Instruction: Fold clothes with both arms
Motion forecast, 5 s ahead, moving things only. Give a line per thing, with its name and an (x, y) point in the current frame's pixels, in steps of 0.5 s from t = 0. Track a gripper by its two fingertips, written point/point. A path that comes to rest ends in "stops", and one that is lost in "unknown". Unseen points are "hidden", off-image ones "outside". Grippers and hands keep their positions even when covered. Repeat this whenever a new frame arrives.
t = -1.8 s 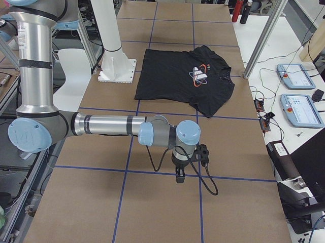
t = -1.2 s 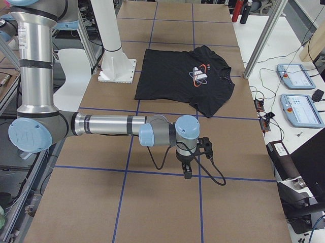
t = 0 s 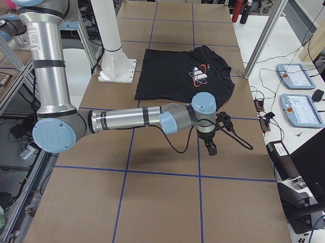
robot's left gripper: outside (211, 10)/(207, 14) (210, 28)/(209, 32) (208, 39)/(207, 44) (206, 43)/(206, 47) stops
robot's right gripper: (204, 138)/(211, 153) (207, 124)/(213, 138) (205, 115)/(209, 129) (204, 114)/(208, 127) (204, 114)/(208, 127) (204, 114)/(208, 128) stops

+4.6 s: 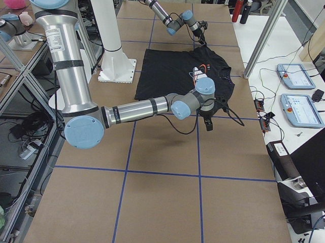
robot's left gripper: (206, 45)/(205, 47) (206, 45)/(205, 47) (206, 46)/(206, 46) (207, 45)/(207, 45) (210, 48)/(210, 48) (208, 59)/(208, 59) (208, 62)/(208, 62) (207, 60)/(208, 62) stops
robot's right gripper: (204, 116)/(208, 129) (205, 117)/(209, 130) (205, 117)/(209, 130) (204, 117)/(209, 130) (205, 116)/(209, 130) (205, 116)/(209, 130) (204, 116)/(208, 130) (208, 111)/(211, 123) (212, 105)/(214, 117) (210, 109)/(212, 119) (209, 112)/(209, 119)

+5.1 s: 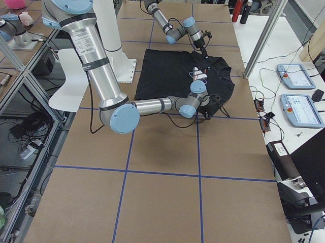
robot's left gripper: (207, 58)/(208, 61) (206, 58)/(208, 61) (208, 55)/(208, 59) (207, 54)/(207, 57) (207, 54)/(206, 57) (207, 54)/(206, 57) (206, 53)/(206, 56) (196, 48)/(195, 51) (172, 47)/(171, 51) (155, 48)/(154, 51) (149, 49)/(148, 53)
robot's right gripper: (208, 113)/(209, 119) (209, 115)/(209, 115) (213, 105)/(213, 105) (213, 86)/(213, 87) (213, 77)/(213, 77) (213, 76)/(213, 77) (210, 71)/(210, 79) (193, 79)/(192, 89) (171, 87)/(170, 97) (159, 87)/(157, 97) (157, 86)/(156, 96)

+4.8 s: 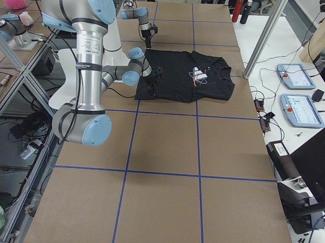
robot's right gripper: (158, 86)/(156, 96) (157, 86)/(156, 96) (157, 86)/(156, 96) (154, 86)/(151, 96) (146, 89)/(143, 99) (141, 90)/(139, 98) (138, 93)/(136, 98) (136, 96)/(135, 100) stops

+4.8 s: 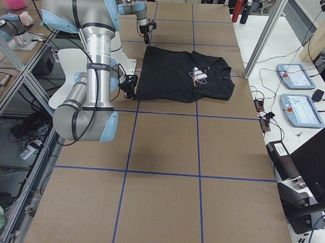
black printed T-shirt: (184, 76) (184, 75) (184, 74) (185, 73) (179, 71) (172, 68) (169, 67) (177, 70) (179, 71) (182, 71) (184, 71)
robot's left gripper: (149, 49)/(149, 49) (149, 49)/(149, 49) (149, 48)/(149, 48) (152, 40)/(152, 40) (150, 27)/(150, 27) (139, 26)/(139, 26) (140, 25)/(140, 25) (163, 32)/(162, 32) (178, 28)/(178, 28) (187, 31)/(187, 31) (193, 39)/(193, 39)
robot's right gripper: (135, 97)/(134, 100) (135, 98)/(134, 99) (138, 96)/(138, 96) (145, 85)/(145, 85) (137, 66)/(137, 67) (124, 59)/(124, 59) (133, 67)/(133, 67) (147, 68)/(147, 68) (164, 74)/(164, 74) (174, 75)/(174, 75) (185, 77)/(185, 77)

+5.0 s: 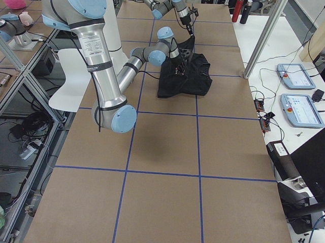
robot's left gripper: (193, 39)/(193, 39) (197, 45)/(197, 45) (198, 48)/(198, 48) (199, 48)/(199, 48) (201, 46)/(201, 47) (201, 46)/(201, 47) (201, 47)/(201, 47) (201, 44)/(201, 48) (196, 38)/(194, 43) (188, 37)/(186, 41) (177, 44)/(175, 47)
robot's right gripper: (185, 76)/(185, 77) (195, 80)/(195, 80) (203, 83)/(203, 83) (204, 87)/(204, 87) (204, 89)/(204, 89) (203, 91)/(203, 91) (203, 92)/(203, 92) (205, 87)/(204, 90) (204, 77)/(202, 85) (201, 73)/(200, 83) (201, 73)/(199, 82)

